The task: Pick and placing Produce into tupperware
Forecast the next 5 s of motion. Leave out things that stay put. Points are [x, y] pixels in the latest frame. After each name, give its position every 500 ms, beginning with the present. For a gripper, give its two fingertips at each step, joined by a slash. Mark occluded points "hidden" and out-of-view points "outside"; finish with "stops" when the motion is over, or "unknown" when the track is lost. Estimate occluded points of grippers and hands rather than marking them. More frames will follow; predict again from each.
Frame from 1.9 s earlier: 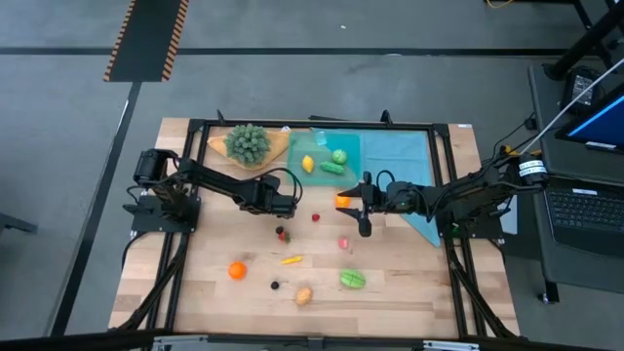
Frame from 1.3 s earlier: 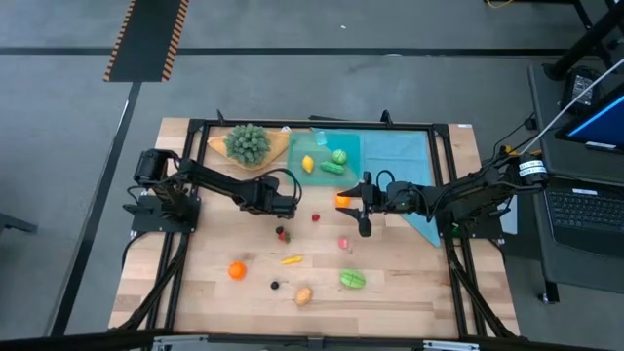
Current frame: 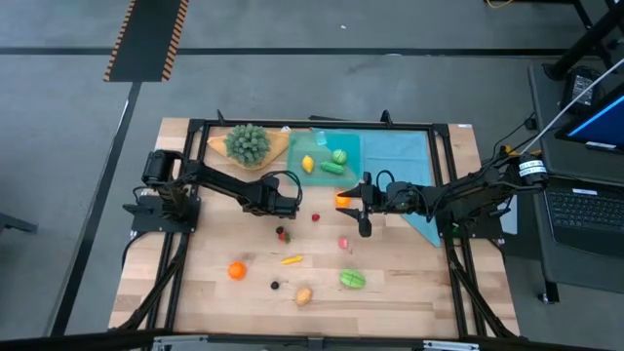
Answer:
red strawberry: hidden hidden hidden hidden hidden [274, 193] [284, 210] [288, 206] [290, 196] [291, 184] [289, 169]
robot's left gripper: [263, 195]/[279, 200] [265, 197]/[277, 201] [266, 197]/[276, 201] [267, 191]/[277, 196] [268, 178]/[277, 185] [270, 186]/[279, 195] [288, 207]/[292, 218] [299, 202]/[301, 214] [298, 189]/[300, 201] [298, 177]/[300, 188] [295, 162]/[299, 172]

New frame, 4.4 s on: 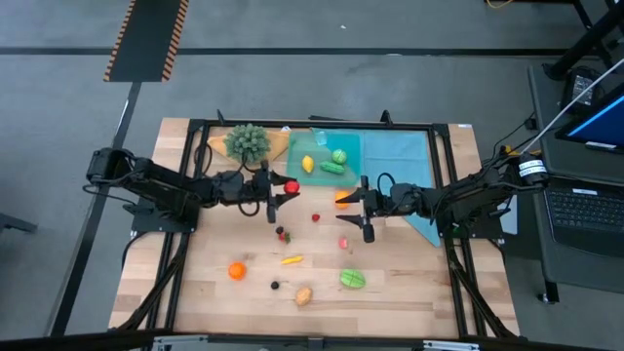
red strawberry: [292, 187] [290, 172] [287, 159] [292, 154] [297, 149] [302, 146] [306, 153] [308, 158] [309, 162] [310, 165] hidden
robot's left gripper: [298, 181]/[300, 193] [296, 165]/[299, 175] [292, 153]/[296, 162] [306, 143]/[311, 152] [310, 142]/[315, 151] [301, 141]/[306, 151] [307, 144]/[311, 154] [309, 157]/[312, 166] stops

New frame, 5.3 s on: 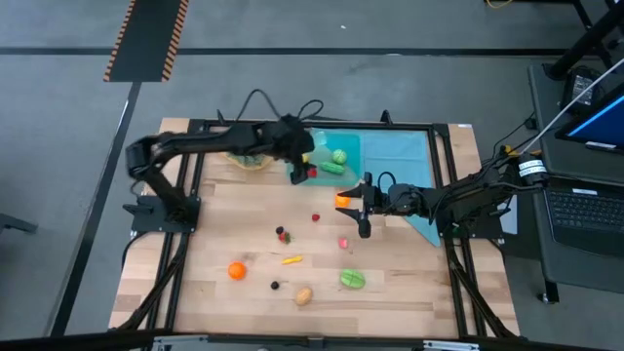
robot's left gripper: [313, 152]/[315, 167] [286, 181]/[286, 199] [269, 205]/[266, 222] [262, 209]/[257, 225] stops
robot's right gripper: [336, 209]/[338, 196] [336, 209]/[338, 196] [336, 209]/[338, 196] [336, 209]/[338, 196] [353, 207]/[354, 194] [367, 223]/[370, 209] [362, 252]/[367, 238] [361, 268]/[366, 254] [363, 277]/[368, 263] [361, 279]/[365, 264] [357, 285]/[361, 270]

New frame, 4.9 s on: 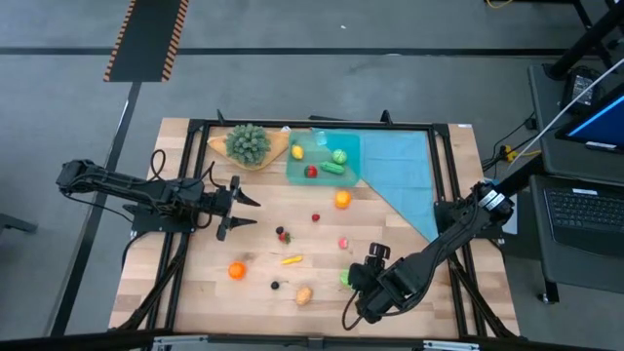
robot's right gripper: [360, 284]/[363, 269] [357, 288]/[360, 272] [356, 292]/[360, 269] [354, 293]/[357, 271] [351, 295]/[354, 273] [348, 290]/[352, 270] [352, 287]/[357, 267] [352, 284]/[356, 268] [352, 283]/[355, 268] [353, 276]/[357, 263] [351, 272]/[355, 258]

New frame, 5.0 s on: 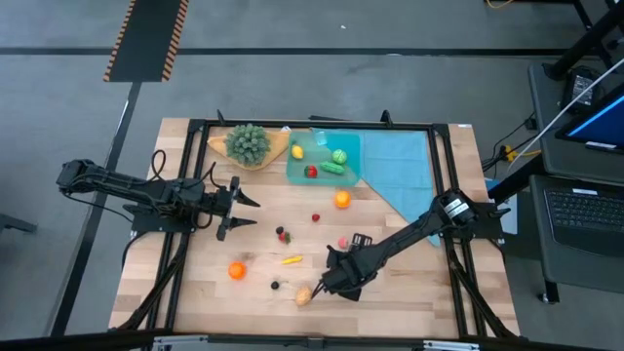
green starfruit: hidden hidden hidden [362, 212] [363, 202] [363, 198] [362, 196] [352, 183] [337, 168] [332, 157] [334, 152]
robot's left gripper: [261, 207]/[257, 222] [261, 208]/[257, 223] [261, 208]/[257, 223] [261, 208]/[257, 223] [261, 208]/[257, 223] [261, 208]/[257, 223] [261, 208]/[257, 223] [259, 179]/[262, 193] [261, 173]/[261, 188] [261, 180]/[259, 194] [262, 183]/[259, 197]
robot's right gripper: [351, 272]/[355, 258] [345, 253]/[349, 239] [355, 229]/[361, 216] [356, 218]/[360, 205] [357, 209]/[359, 195] [357, 207]/[358, 193] [356, 204]/[357, 190] [346, 191]/[348, 178] [330, 174]/[335, 162] [324, 162]/[329, 151] [329, 158]/[336, 148]

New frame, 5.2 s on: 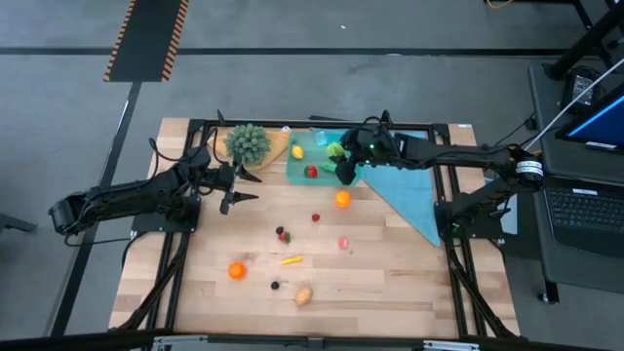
green starfruit: [335, 151] [331, 152] [327, 153] [324, 152] [323, 153] stops
robot's right gripper: [331, 158]/[338, 148] [327, 159]/[334, 150] [321, 161]/[328, 152] [320, 160]/[326, 151] [319, 160]/[325, 151] [320, 161]/[325, 152] [317, 162]/[323, 153] [316, 163]/[323, 151] [310, 156]/[317, 144] [308, 152]/[314, 139] [324, 159]/[330, 143]

